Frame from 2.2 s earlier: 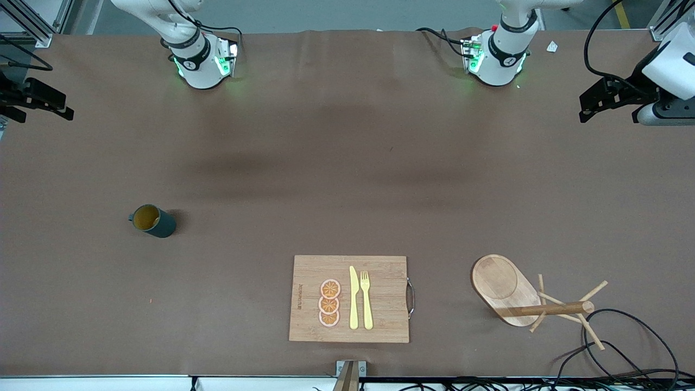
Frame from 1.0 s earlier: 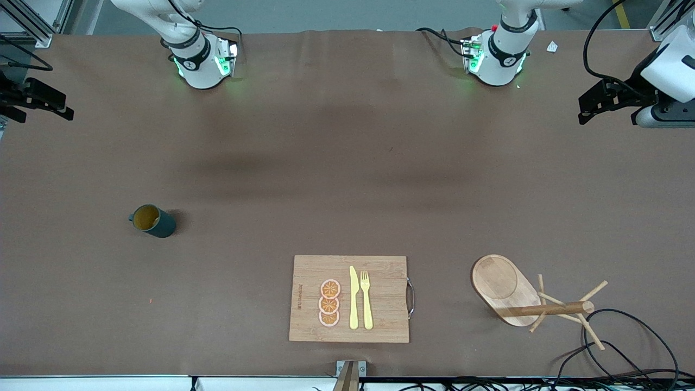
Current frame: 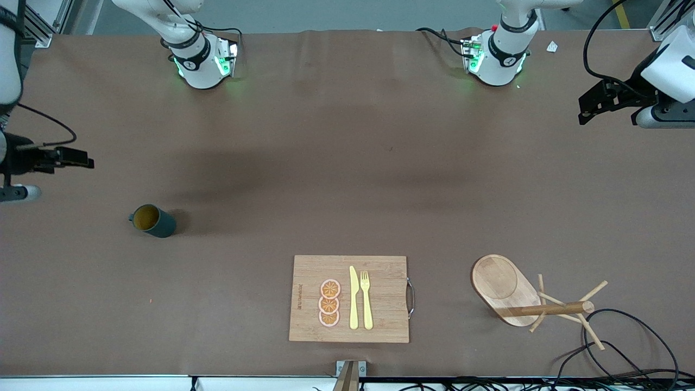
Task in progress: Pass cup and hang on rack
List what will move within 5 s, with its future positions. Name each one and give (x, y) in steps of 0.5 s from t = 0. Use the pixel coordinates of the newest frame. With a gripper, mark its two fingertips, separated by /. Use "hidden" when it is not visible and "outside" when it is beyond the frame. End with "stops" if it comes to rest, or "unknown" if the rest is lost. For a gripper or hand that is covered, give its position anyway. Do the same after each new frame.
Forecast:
dark teal mug: (153, 220) (153, 220) (153, 220) (153, 220) (153, 220) (160, 217) (177, 211) (236, 200) (301, 191) (330, 191) (345, 188)
robot's left gripper: (582, 121)/(631, 121) (583, 121)/(631, 121) (582, 121)/(630, 122) (581, 122)/(629, 122) (584, 122)/(632, 122) (584, 122)/(632, 122) (580, 122)/(628, 122) (580, 122)/(628, 122) (580, 122)/(629, 122) (573, 125)/(621, 126) (543, 140)/(589, 143)
robot's right gripper: (55, 170)/(91, 165) (98, 200)/(130, 191) (124, 219)/(151, 203) (130, 231)/(154, 212) (135, 231)/(150, 217) (144, 226)/(145, 225) (161, 219)/(162, 218) (225, 203)/(226, 203) (288, 188)/(290, 188) (318, 187)/(319, 187) (333, 185)/(335, 185)

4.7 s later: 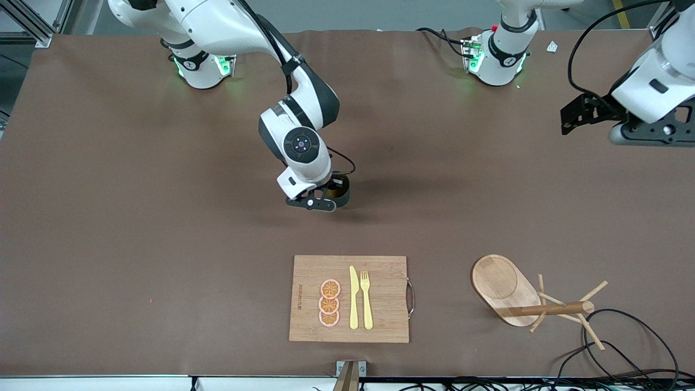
dark teal mug: (337, 190) (351, 187) stops
robot's left gripper: (564, 131)/(611, 133) (530, 140)/(575, 142) (519, 149)/(563, 149) (503, 167)/(545, 165) (462, 172)/(502, 166) (385, 171)/(418, 157) (336, 168)/(364, 153) (327, 174)/(349, 157) (333, 179)/(351, 164) (338, 177)/(348, 169) (342, 176)/(346, 172)
robot's right gripper: (323, 187)/(324, 187) (339, 184)/(340, 184) (340, 184)/(342, 184) (327, 182)/(350, 185) (267, 185)/(299, 185) (153, 191)/(189, 190) (73, 182)/(112, 180) (49, 172)/(91, 171) (41, 172)/(84, 171) (48, 172)/(90, 171) (44, 155)/(86, 155)

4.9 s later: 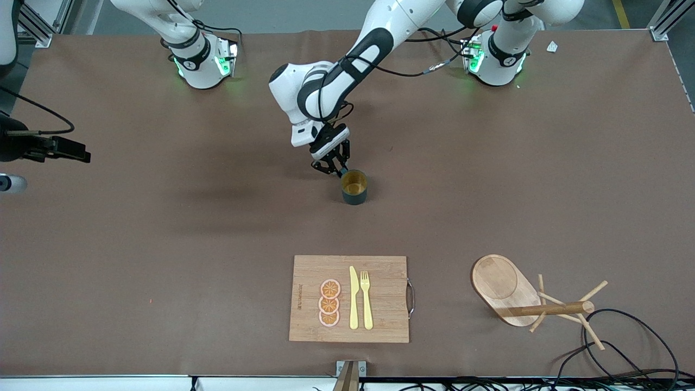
dark teal mug: (354, 187) (350, 188) (370, 193) (434, 220) (483, 245) (500, 263) (507, 277) (511, 286) (514, 290) (523, 295) (528, 299)
robot's left gripper: (341, 176)/(347, 171) (338, 176)/(343, 172) (351, 179)/(357, 174) (411, 197)/(417, 191) (477, 229)/(481, 222) (501, 251)/(502, 243) (506, 263)/(506, 255) (515, 274)/(514, 266) (526, 279)/(524, 271) (533, 284)/(530, 275) (538, 288)/(535, 280)
robot's right gripper: (45, 158)/(87, 158) (38, 136)/(81, 136) (30, 124)/(75, 124) (27, 120)/(72, 120) (26, 119)/(71, 119) (25, 115)/(71, 115) stops

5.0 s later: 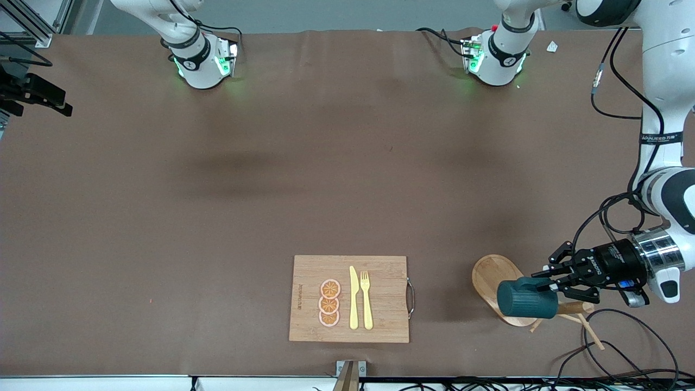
robot's left gripper: (538, 288)/(534, 280) (543, 291)/(539, 282) (551, 285)/(547, 277) (552, 285)/(548, 277) (553, 286)/(549, 278) (561, 294)/(548, 270) (587, 292)/(566, 256) (570, 254)/(565, 225) (532, 217)/(558, 199) (541, 189)/(582, 176) (575, 153)/(625, 148)

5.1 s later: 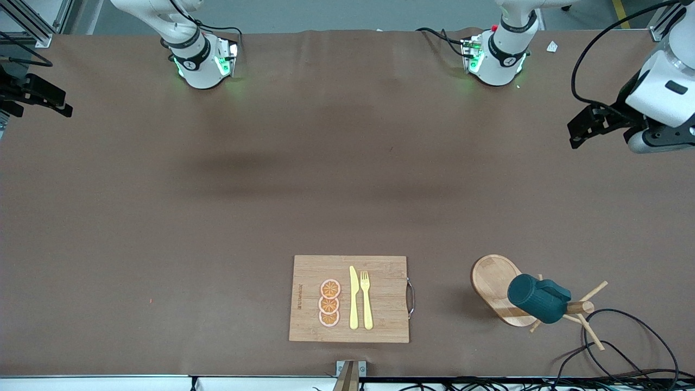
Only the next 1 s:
robot's left gripper: (574, 144)/(624, 140) (570, 125)/(617, 123) (570, 118)/(618, 118)

